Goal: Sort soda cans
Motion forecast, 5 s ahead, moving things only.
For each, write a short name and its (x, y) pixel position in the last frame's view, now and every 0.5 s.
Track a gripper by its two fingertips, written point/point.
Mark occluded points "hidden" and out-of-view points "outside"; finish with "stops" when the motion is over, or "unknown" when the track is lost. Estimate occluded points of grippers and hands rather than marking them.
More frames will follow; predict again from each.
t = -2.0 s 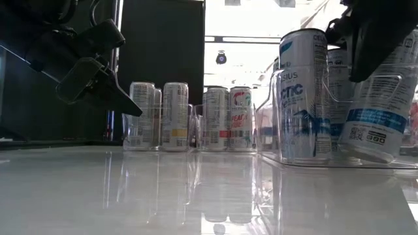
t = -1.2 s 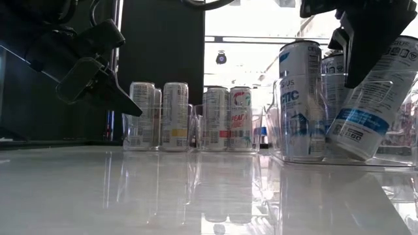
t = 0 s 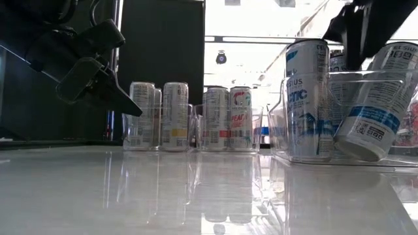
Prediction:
white Celsius can with blue band: (381, 102) (381, 102) (381, 102) (380, 101) (365, 97) (355, 97) (353, 97) (353, 97) (352, 98) (341, 103) (328, 109)
white and blue Arctic Vibe can: (309, 101) (309, 101) (309, 101) (309, 101) (306, 102) (305, 103) (305, 103) (305, 103) (304, 104) (299, 107) (291, 112)
clear plastic bin: (347, 121) (347, 121) (347, 121) (347, 121) (347, 121) (347, 121) (347, 121) (347, 121) (345, 121) (335, 123) (322, 126)
right gripper: (368, 56)/(351, 70) (361, 20)/(357, 19) (390, 33)/(385, 31) (406, 46)/(400, 43) (377, 34)/(372, 32) outside outside (398, 74)/(391, 72) (399, 97)/(391, 94) (383, 106)/(376, 103) (364, 111)/(358, 109)

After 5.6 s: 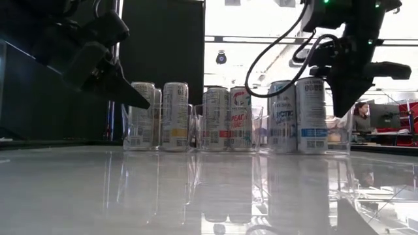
white Celsius can with blue band: (312, 116) (297, 117) (295, 118) stops
white and blue Arctic Vibe can: (283, 117) (272, 119) stops
clear plastic bin: (306, 129) (295, 130) stops
left gripper: (147, 108)/(150, 105) (144, 87)/(147, 84) (125, 110)/(127, 106) (122, 119)/(125, 117) (134, 119)/(137, 116) (141, 130)/(145, 127) (152, 131)/(155, 128) (134, 115)/(137, 112) (121, 108)/(130, 97) (109, 102)/(123, 83) (97, 95)/(120, 71)
right gripper: (340, 117)/(336, 116) (321, 119)/(316, 117) (315, 119)/(311, 117) (304, 104)/(298, 102) (303, 94)/(299, 92) (317, 88)/(314, 86) (317, 121)/(313, 119) (322, 92)/(319, 89) (327, 70)/(329, 84) (332, 48)/(339, 79) (334, 35)/(346, 76)

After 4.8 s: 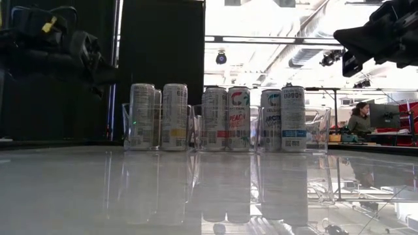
left gripper: (101, 98)/(120, 74) (89, 89)/(121, 67) (81, 83)/(108, 54) (80, 80)/(102, 52) (80, 82)/(101, 54) (80, 80)/(102, 51) (81, 80)/(105, 52) (81, 81)/(107, 54) stops
right gripper: (334, 35)/(346, 76) (334, 35)/(346, 76) (334, 50)/(347, 86) (338, 47)/(347, 86) (328, 56)/(347, 88) (329, 56)/(349, 88) (332, 55)/(349, 87) stops

